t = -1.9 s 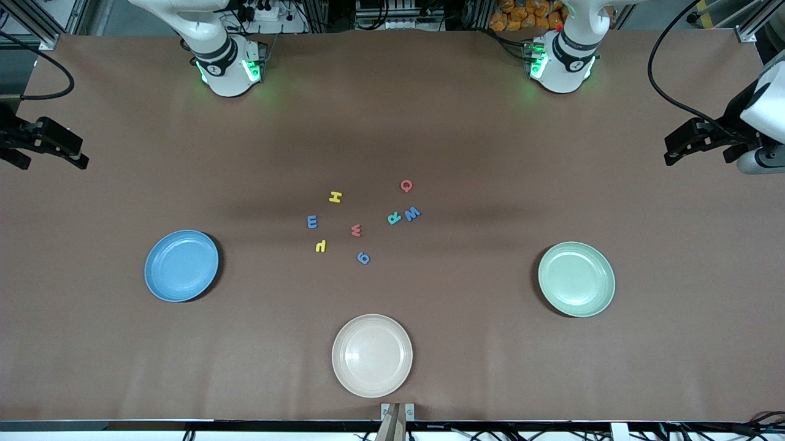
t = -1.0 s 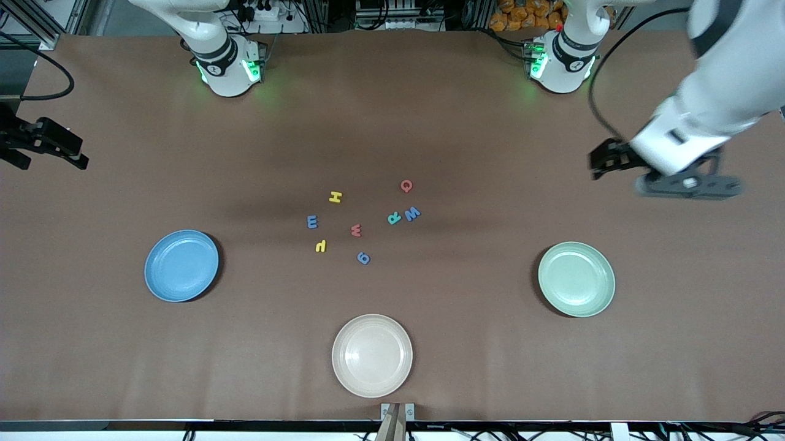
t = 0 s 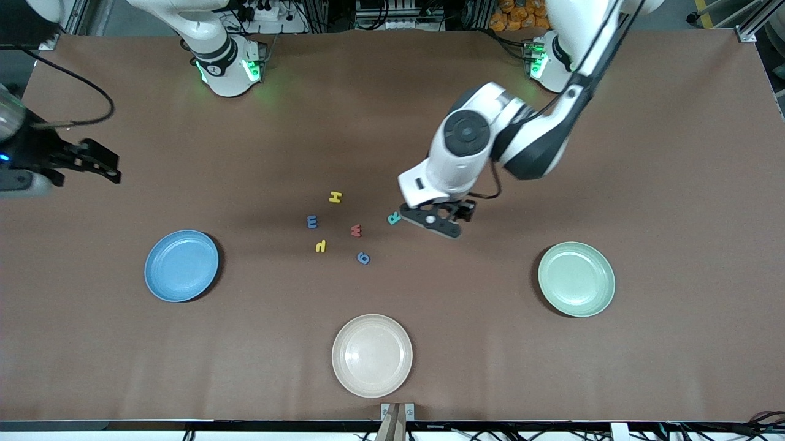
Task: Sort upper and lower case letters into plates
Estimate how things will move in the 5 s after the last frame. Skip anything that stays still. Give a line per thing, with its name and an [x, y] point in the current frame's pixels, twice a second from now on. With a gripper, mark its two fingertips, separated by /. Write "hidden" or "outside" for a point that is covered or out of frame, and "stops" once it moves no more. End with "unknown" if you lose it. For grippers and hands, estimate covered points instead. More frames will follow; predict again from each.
robot's left gripper: [419, 203]/[454, 218] [400, 216]/[429, 231] [399, 205]/[425, 222] [404, 202]/[429, 218] [401, 203]/[426, 220] [400, 202]/[422, 217] [405, 205]/[419, 215] [409, 209]/[418, 215] [446, 220]/[457, 226] [555, 254]/[569, 255] [579, 255]/[593, 255]
robot's right gripper: [65, 181]/[116, 178] [95, 213]/[142, 210] [127, 255]/[167, 250] [131, 256]/[168, 253] [130, 265]/[167, 261] [160, 270]/[197, 264] [197, 272]/[232, 267] [238, 270]/[272, 268] [274, 261]/[308, 262] [299, 256]/[332, 254] [301, 251]/[332, 248]

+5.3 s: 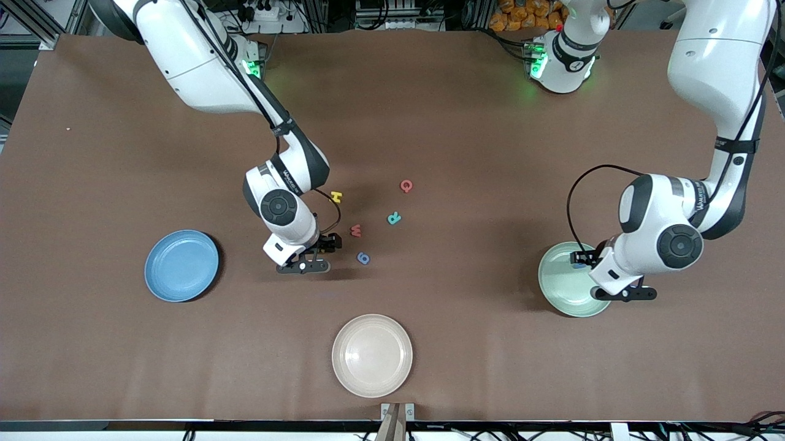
red letter Q: [406, 186] [406, 186] [406, 186] [406, 186] hidden hidden hidden hidden hidden [418, 214] hidden
robot's left gripper: [578, 261]/[601, 261] [563, 255]/[600, 253] [479, 222]/[515, 219] [423, 199]/[457, 196] [399, 190]/[430, 186] [384, 182]/[414, 179] [389, 184]/[417, 181] [392, 184]/[417, 181] [399, 185]/[411, 184] [400, 196]/[412, 194] [450, 244]/[463, 241]
robot's right gripper: [301, 250]/[332, 248] [301, 249]/[332, 247] [314, 248]/[323, 248] [286, 262]/[295, 263] [187, 274]/[197, 274] [158, 273]/[180, 273] [156, 280]/[190, 277] [161, 282]/[197, 278] [186, 278]/[222, 273] [210, 272]/[245, 268] [273, 258]/[308, 257]

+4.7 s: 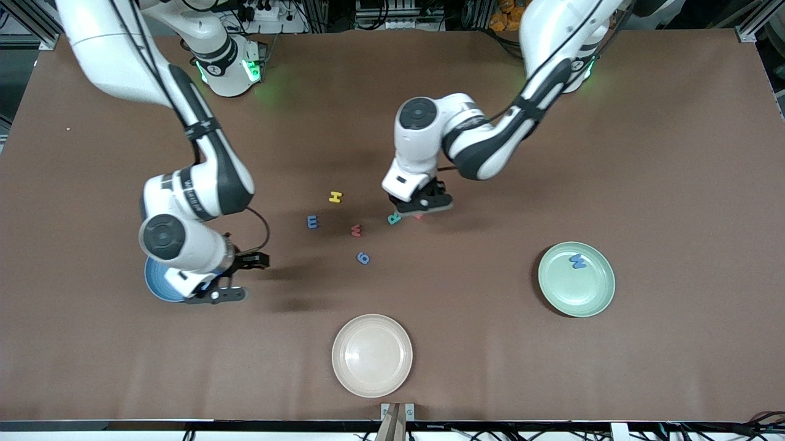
red letter Q: [418, 214] hidden hidden hidden [563, 289] [563, 289] hidden [563, 289] stops
red lowercase w: [356, 230] hidden hidden hidden hidden hidden hidden hidden hidden [204, 276] [204, 276]
robot's left gripper: [409, 210]/[422, 208] [478, 262]/[492, 259] [540, 282]/[554, 280] [551, 282]/[564, 280] [561, 285]/[584, 281] [570, 285]/[608, 282] [529, 274]/[569, 275] [443, 252]/[479, 257] [402, 232]/[432, 245] [382, 225]/[408, 245] [376, 218]/[398, 240]
robot's right gripper: [226, 268]/[261, 265] [299, 250]/[333, 250] [325, 232]/[356, 235] [334, 228]/[365, 232] [337, 228]/[367, 232] [351, 230]/[360, 232] [331, 244]/[341, 246] [256, 258]/[265, 259] [192, 269]/[202, 268] [174, 270]/[200, 266] [170, 270]/[204, 265]

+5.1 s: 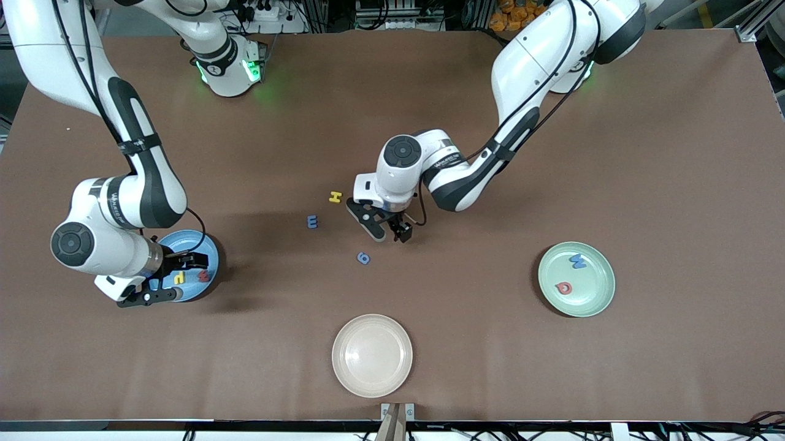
teal letter R: hidden hidden hidden [394, 218] [394, 218] hidden hidden hidden [567, 274] stops
robot's left gripper: [375, 216]/[396, 239] [380, 210]/[400, 232] [383, 209]/[401, 229] [385, 212]/[399, 227] [389, 218]/[395, 224] [427, 245]/[436, 251] [524, 277]/[535, 280] [569, 275]/[581, 276] [580, 279]/[608, 281] [593, 270]/[637, 273] [592, 255]/[639, 258]
robot's right gripper: [170, 270]/[204, 265] [172, 270]/[206, 265] [174, 270]/[208, 264] [175, 270]/[208, 264] [182, 271]/[217, 265] [216, 272]/[251, 265] [286, 277]/[318, 263] [327, 269]/[356, 251] [343, 271]/[371, 253] [349, 268]/[375, 250] [349, 269]/[376, 251]

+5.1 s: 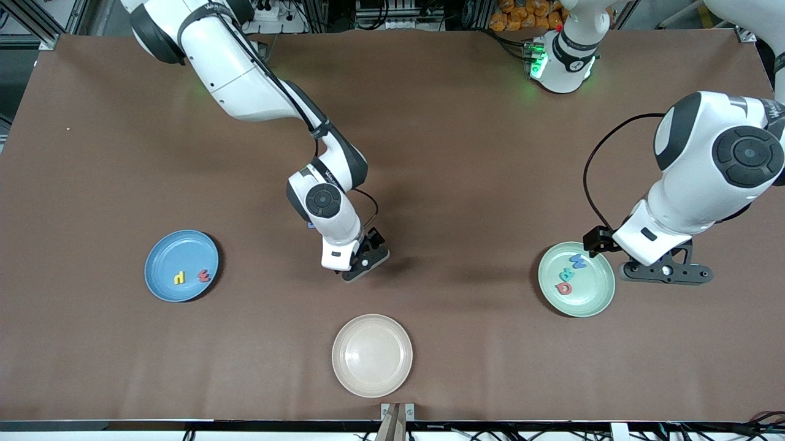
robot's left gripper: [593, 255]/[640, 257] [602, 240]/[650, 241] [608, 232]/[658, 232] [580, 223]/[628, 223] [474, 206]/[517, 213] [374, 180]/[412, 190] [331, 184]/[366, 192] [322, 190]/[355, 198] [319, 189]/[350, 197] stops
robot's right gripper: [349, 269]/[376, 251] [358, 267]/[370, 258] [357, 268]/[365, 263] [292, 289]/[301, 285] [205, 295]/[215, 292] [187, 279]/[197, 275] [169, 271]/[192, 262] [162, 273]/[196, 260] [162, 272]/[196, 259] [155, 271]/[189, 259] [154, 271]/[188, 259]

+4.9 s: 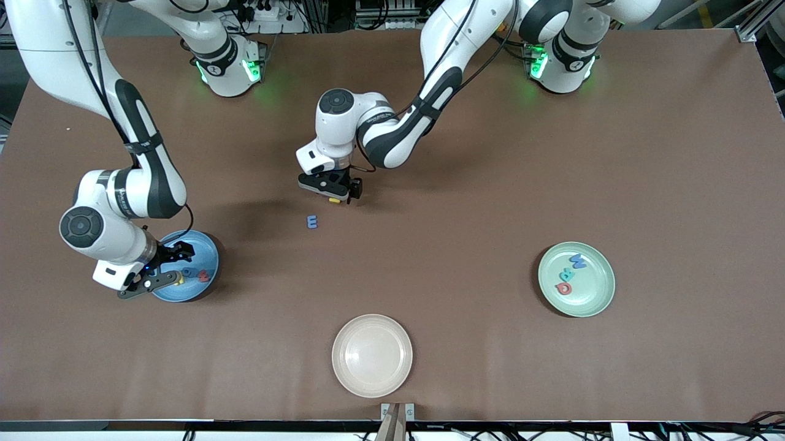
yellow uppercase H: [335, 197] [335, 197] [335, 197] [335, 197] [335, 197] [334, 197] [333, 196] [346, 213] [356, 225] hidden hidden
robot's left gripper: [318, 192]/[347, 201] [319, 191]/[346, 200] [322, 193]/[346, 201] [322, 195]/[345, 203] [322, 194]/[342, 202] [323, 193]/[340, 200] [325, 195]/[335, 199] [328, 204]/[339, 208] [375, 242]/[389, 244] [504, 270]/[519, 269] [559, 268]/[573, 267]
robot's right gripper: [154, 271]/[188, 259] [155, 270]/[188, 258] [155, 270]/[189, 258] [155, 270]/[189, 258] [155, 270]/[189, 258] [155, 270]/[189, 258] [155, 270]/[189, 258] [158, 270]/[191, 258] [226, 259]/[260, 251] [290, 230]/[320, 224] [295, 218]/[325, 213]

